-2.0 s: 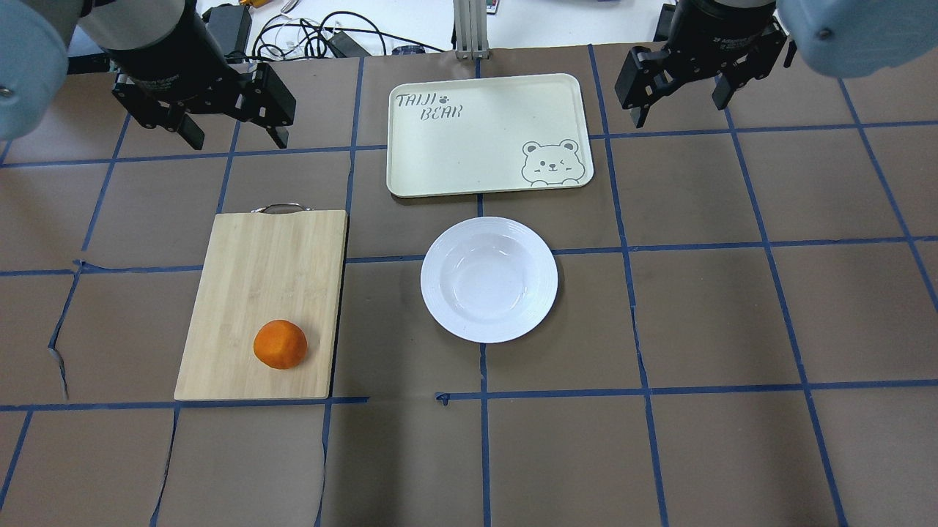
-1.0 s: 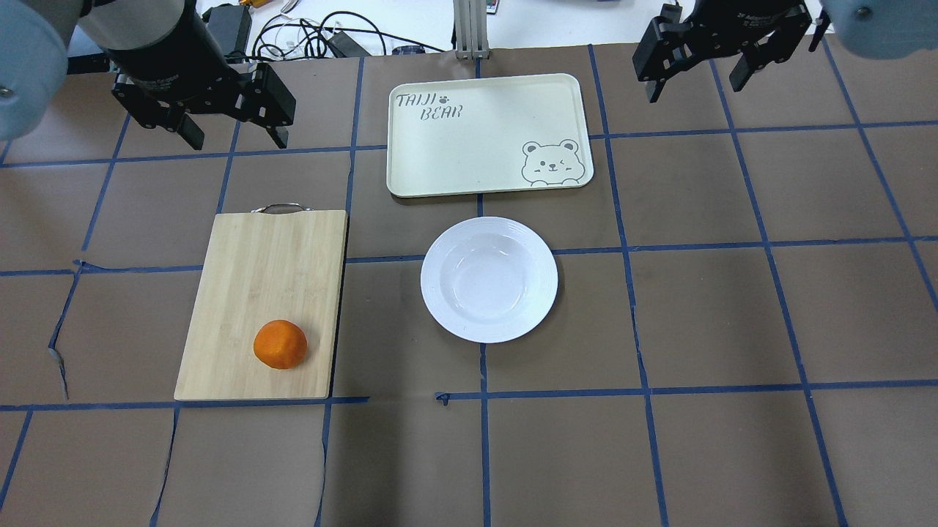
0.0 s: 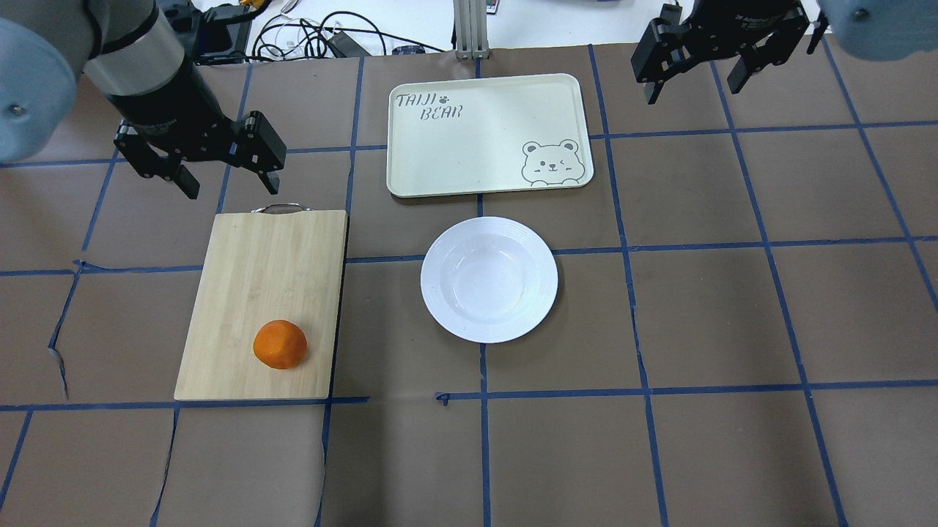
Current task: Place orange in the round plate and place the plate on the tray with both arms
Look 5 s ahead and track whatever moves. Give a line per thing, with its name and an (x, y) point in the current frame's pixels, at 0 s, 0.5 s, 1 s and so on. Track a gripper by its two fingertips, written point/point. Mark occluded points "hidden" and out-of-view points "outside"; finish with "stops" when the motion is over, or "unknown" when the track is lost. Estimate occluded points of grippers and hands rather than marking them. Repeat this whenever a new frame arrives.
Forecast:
orange: (280, 344) (280, 344) (280, 344) (285, 316) (300, 278) (403, 255) (467, 265) (477, 272) stops
robot's left gripper: (199, 194)/(273, 189) (227, 308)/(291, 306) (248, 349)/(302, 352) (263, 350)/(303, 351) (284, 293)/(326, 286) (390, 270)/(427, 251) (462, 279)/(495, 255) (455, 285)/(500, 256) (394, 215)/(447, 187) (265, 157)/(335, 138) (228, 156)/(302, 146)
robot's right gripper: (651, 98)/(727, 89) (651, 98)/(727, 90) (651, 99)/(726, 91) (651, 100)/(727, 91) (651, 100)/(727, 92) (651, 100)/(727, 92) (651, 101)/(727, 92) (654, 99)/(730, 90) (643, 94)/(717, 88) (570, 165)/(626, 172) (529, 244)/(574, 252)

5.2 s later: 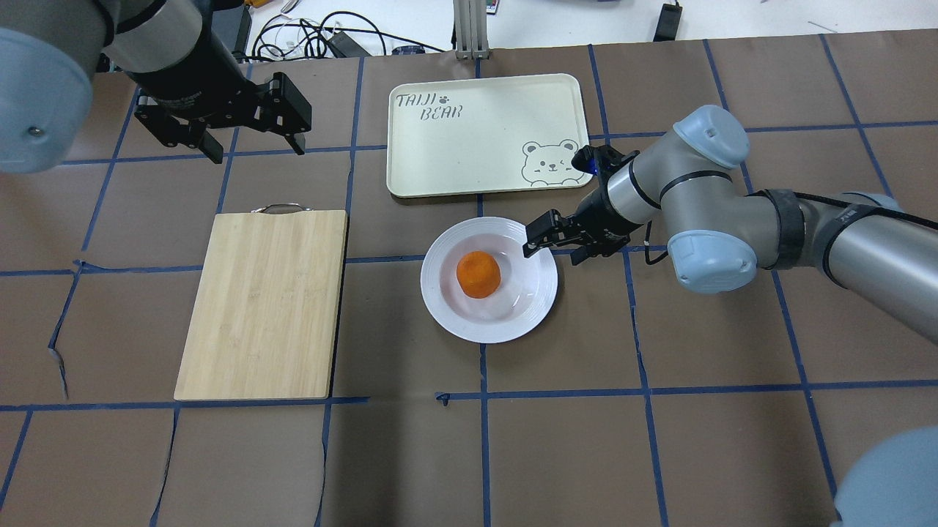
orange: (478, 274) (478, 274) (478, 274) (478, 274) (477, 265) (474, 243) (471, 220) (476, 147) (480, 114) (485, 117) (489, 122)
white round plate: (490, 280) (490, 280) (490, 280) (490, 280) (489, 272) (486, 249) (484, 227) (491, 155) (494, 119) (496, 122) (498, 127)
robot's right gripper: (527, 251)/(571, 259) (523, 270)/(566, 279) (514, 273)/(557, 291) (506, 275)/(548, 290) (515, 278)/(530, 283) (519, 268)/(524, 270) (523, 236)/(526, 237) (529, 159)/(532, 161) (529, 122)/(532, 124) (533, 129)/(540, 134) (566, 116)/(595, 134)

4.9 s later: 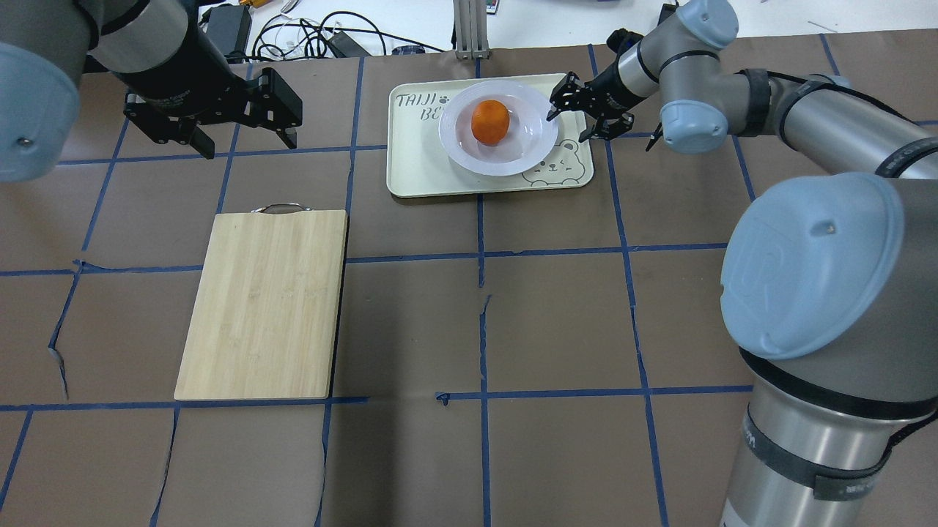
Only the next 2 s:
robot's right gripper: (554, 120)/(577, 136) (631, 111)/(676, 122) (645, 108)/(707, 108) (662, 123)/(735, 119) (645, 130)/(726, 121)

